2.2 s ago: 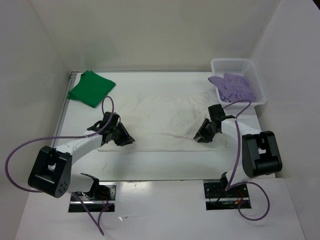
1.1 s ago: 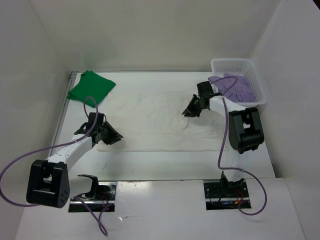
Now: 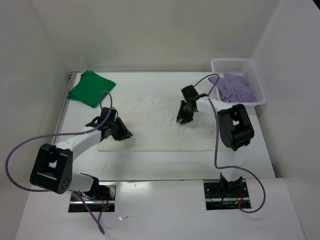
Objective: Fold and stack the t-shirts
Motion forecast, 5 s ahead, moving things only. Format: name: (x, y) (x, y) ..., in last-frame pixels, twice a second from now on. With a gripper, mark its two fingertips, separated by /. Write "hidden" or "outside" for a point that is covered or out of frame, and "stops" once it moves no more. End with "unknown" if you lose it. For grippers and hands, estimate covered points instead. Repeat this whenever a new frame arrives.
white t-shirt: (162, 122) (162, 122) (162, 122) (162, 122) (162, 122) (162, 122) (160, 126) (156, 133) (154, 137) stops
robot's left gripper: (131, 136)/(132, 135) (131, 136)/(132, 135) (131, 136)/(132, 135) (131, 136)/(132, 135) (129, 135)/(131, 134) (141, 136)/(141, 136) (140, 145)/(140, 145) (127, 158)/(128, 157) (130, 118)/(130, 118) (146, 114)/(146, 114) (149, 115)/(150, 115)
robot's right gripper: (178, 121)/(181, 122) (180, 120)/(180, 120) (180, 120)/(180, 120) (177, 119)/(177, 119) (171, 116)/(174, 117) (165, 133)/(165, 133) (160, 145)/(160, 145) (157, 159)/(158, 159) (187, 97)/(188, 97) (190, 99)/(200, 101) (194, 104)/(194, 104)

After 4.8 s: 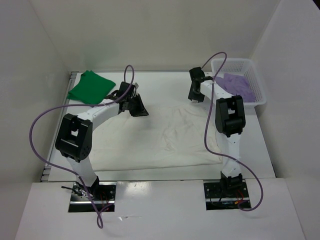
robot's left gripper: (148, 114)/(148, 114) (151, 117)/(151, 117) (148, 125)/(148, 125) (147, 122)/(147, 122) (124, 116)/(128, 113) (104, 111)/(108, 108) (94, 112)/(100, 106) (94, 108)/(99, 103) (96, 107)/(99, 104) (100, 107)/(100, 107) (97, 104)/(97, 104)
robot's right gripper: (192, 100)/(198, 102) (195, 109)/(195, 109) (195, 125)/(195, 125) (188, 139)/(193, 141) (185, 122)/(192, 124) (187, 120)/(187, 120) (185, 110)/(185, 110) (186, 97)/(186, 97) (187, 92)/(187, 92) stops

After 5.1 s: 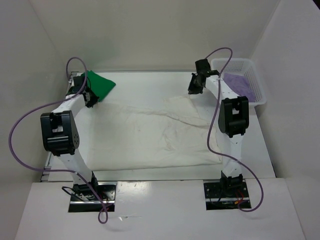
white t-shirt: (151, 135) (151, 136) (152, 142) (153, 146) stops
robot's left gripper: (96, 102)/(96, 102) (93, 107)/(93, 107) (90, 117)/(90, 117) (89, 127)/(89, 127) (84, 121)/(85, 120) (113, 127)/(114, 126) (116, 139)/(117, 138) (118, 141)/(119, 141) (118, 143)/(119, 142) (122, 132)/(123, 132) (122, 141)/(123, 141)
robot's right gripper: (189, 93)/(189, 93) (194, 100)/(194, 100) (205, 115)/(205, 115) (211, 139)/(211, 139) (208, 142)/(208, 142) (182, 131)/(185, 132) (179, 130)/(182, 130) (174, 133)/(179, 133) (177, 138)/(178, 138) (172, 148)/(174, 148) (170, 143)/(171, 143)

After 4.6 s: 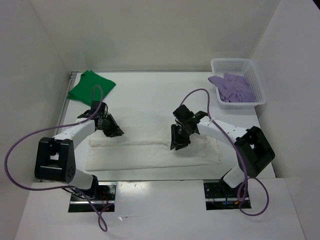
white t-shirt: (153, 147) (153, 147) (153, 147) (153, 147) (153, 147) (153, 147) (150, 142) (146, 135) stops
robot's left gripper: (122, 134)/(123, 133) (124, 143)/(125, 143) (126, 142)/(127, 141) (125, 138)/(126, 137) (128, 128)/(129, 127) (132, 134)/(133, 134) (127, 129)/(128, 128) (114, 115)/(114, 114) (122, 116)/(123, 116) (143, 126)/(145, 125) (143, 128)/(144, 127)
robot's right gripper: (171, 149)/(175, 149) (169, 143)/(171, 143) (178, 134)/(178, 134) (176, 151)/(176, 151) (190, 127)/(190, 127) (201, 125)/(207, 128) (194, 121)/(194, 121) (190, 102)/(192, 104) (183, 102)/(183, 102) (173, 124)/(179, 126) (175, 129)/(175, 129)

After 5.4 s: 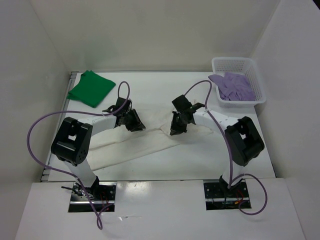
robot's left gripper: (143, 129)/(145, 128) (142, 128)/(144, 126) (143, 123)/(146, 121) (157, 140)/(160, 139) (152, 143)/(155, 142) (141, 143)/(144, 142) (140, 143)/(143, 141) (154, 134)/(157, 133) (158, 130)/(162, 129) (159, 132)/(163, 130) (163, 141)/(167, 140)
robot's right gripper: (171, 134)/(171, 134) (167, 140)/(168, 140) (192, 107)/(196, 110) (194, 102)/(197, 104) (194, 103)/(194, 103) (197, 94)/(197, 94) (195, 95)/(199, 98) (196, 117)/(196, 117) (194, 131)/(196, 132) stops

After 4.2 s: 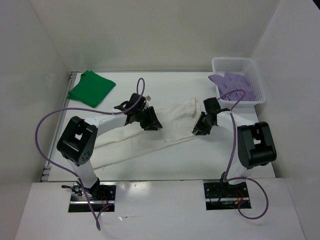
robot's left gripper: (158, 129)/(162, 127) (163, 140)/(167, 138) (163, 141)/(167, 139) (164, 138)/(166, 138) (166, 138)/(166, 138) (163, 136)/(163, 136) (157, 142)/(162, 139) (149, 135)/(154, 133) (145, 144)/(150, 141) (143, 147)/(147, 145) (142, 147)/(146, 145)
robot's right gripper: (193, 132)/(196, 134) (193, 132)/(195, 134) (194, 132)/(195, 133) (193, 132)/(194, 133) (194, 132)/(194, 132) (197, 132)/(197, 132) (195, 129)/(196, 130) (192, 101)/(195, 103) (194, 105)/(198, 107) (195, 99)/(195, 99) (193, 98)/(197, 100)

